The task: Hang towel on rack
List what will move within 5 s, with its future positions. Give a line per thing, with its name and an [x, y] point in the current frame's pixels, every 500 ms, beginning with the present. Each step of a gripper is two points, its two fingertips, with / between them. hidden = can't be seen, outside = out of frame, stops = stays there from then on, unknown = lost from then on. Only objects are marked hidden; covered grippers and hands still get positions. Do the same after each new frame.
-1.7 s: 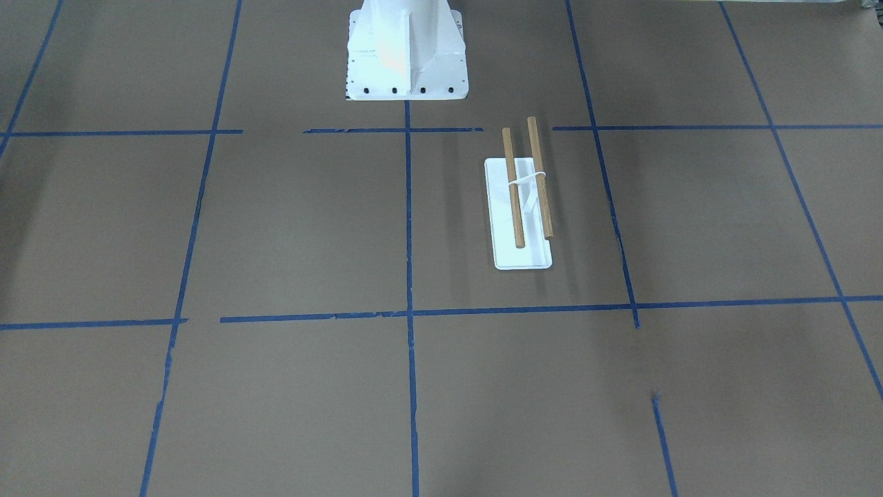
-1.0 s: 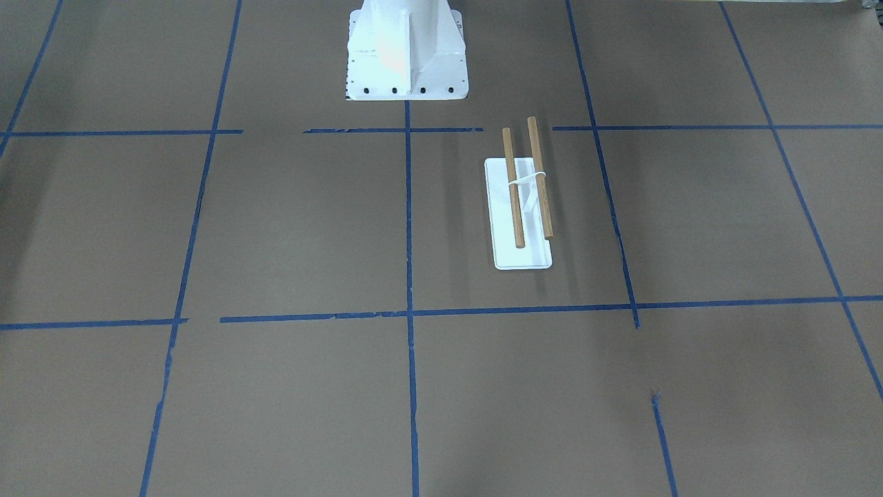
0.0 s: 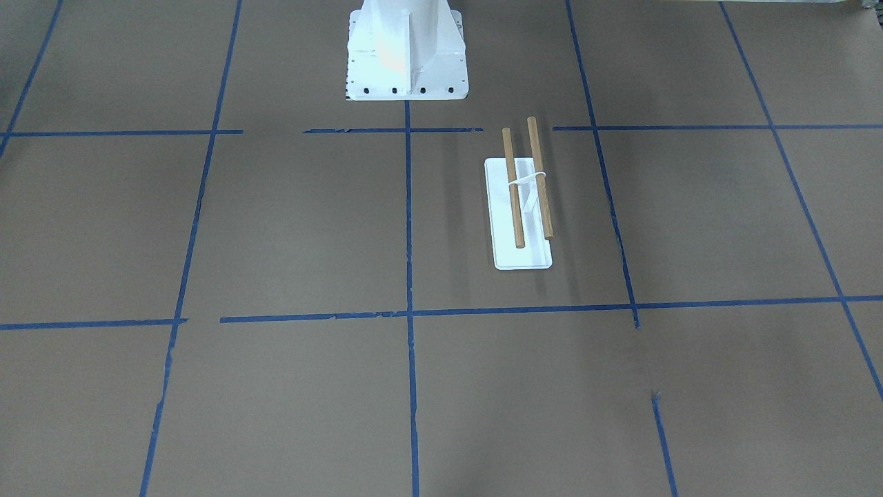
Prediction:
purple towel: hidden hidden hidden hidden hidden hidden hidden [281, 298] [309, 286] [361, 263] [386, 251]
robot's left gripper: outside outside outside outside outside outside outside [865, 249]/[809, 239] [686, 231]/[653, 219] [538, 195]/[509, 182] [463, 209]/[428, 199]
robot's right gripper: outside outside outside outside outside outside [9, 330]/[1, 332] [202, 300]/[195, 302] [335, 250]/[329, 252] [371, 232]/[366, 234] [386, 223]/[380, 225]

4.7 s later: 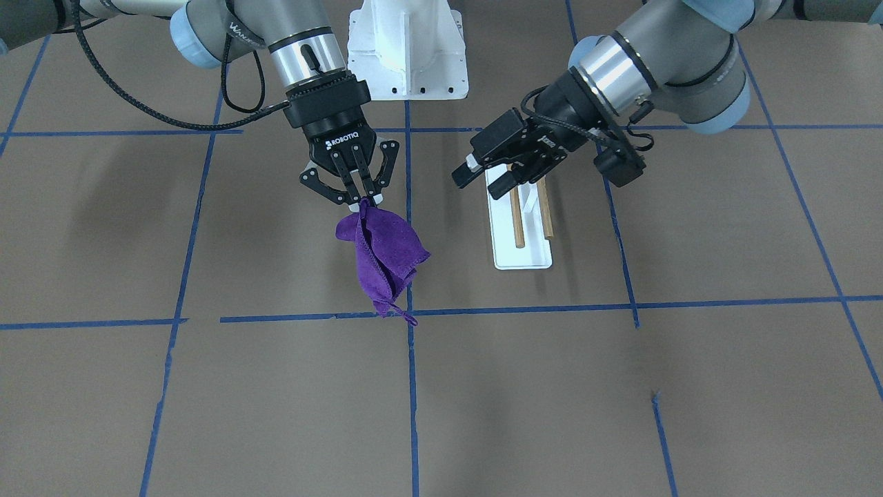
purple towel: [382, 254] [388, 249] [394, 243] [400, 238] [399, 237] [408, 233] [423, 226] [438, 218] [467, 211] [499, 205] [525, 199]
robot's left gripper: [490, 197]/[458, 185] [454, 218]/[418, 209] [448, 232]/[410, 226] [442, 237]/[410, 232] [423, 237]/[421, 236] [422, 234]/[421, 233] [421, 219]/[420, 218] [428, 174]/[427, 174] [465, 179]/[464, 178] [519, 184]/[519, 184] [581, 160]/[581, 160]
robot's right gripper: [378, 228]/[373, 231] [389, 219]/[384, 221] [394, 211]/[389, 214] [396, 209]/[391, 212] [396, 209]/[391, 212] [401, 204]/[385, 211] [405, 186]/[351, 212] [334, 203]/[271, 233] [220, 227]/[150, 258] [128, 241]/[50, 268] [108, 238]/[29, 266]

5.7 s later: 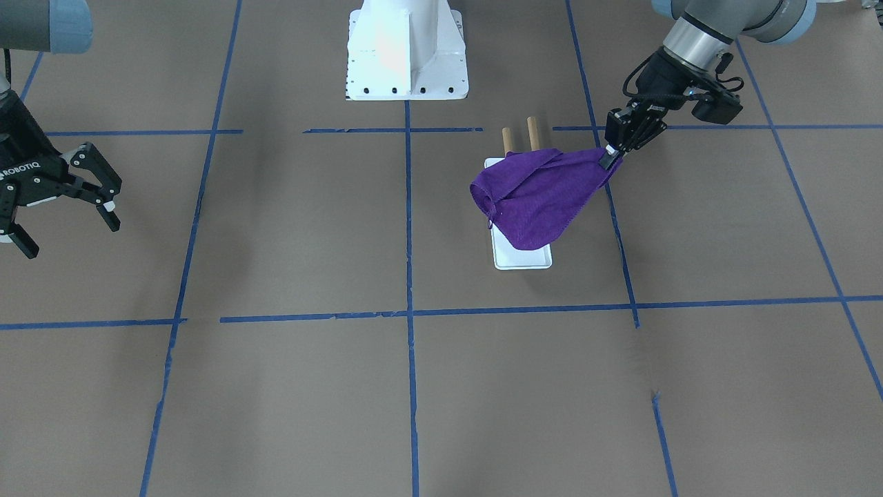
robot's left gripper: [601, 169]/[600, 169] [615, 172]/[593, 172] [670, 173]/[632, 170] [791, 193]/[738, 191] outside/[829, 198] outside outside outside outside stops
robot's right gripper: [106, 239]/[27, 266] [91, 240]/[12, 264] outside outside outside outside outside outside outside outside outside

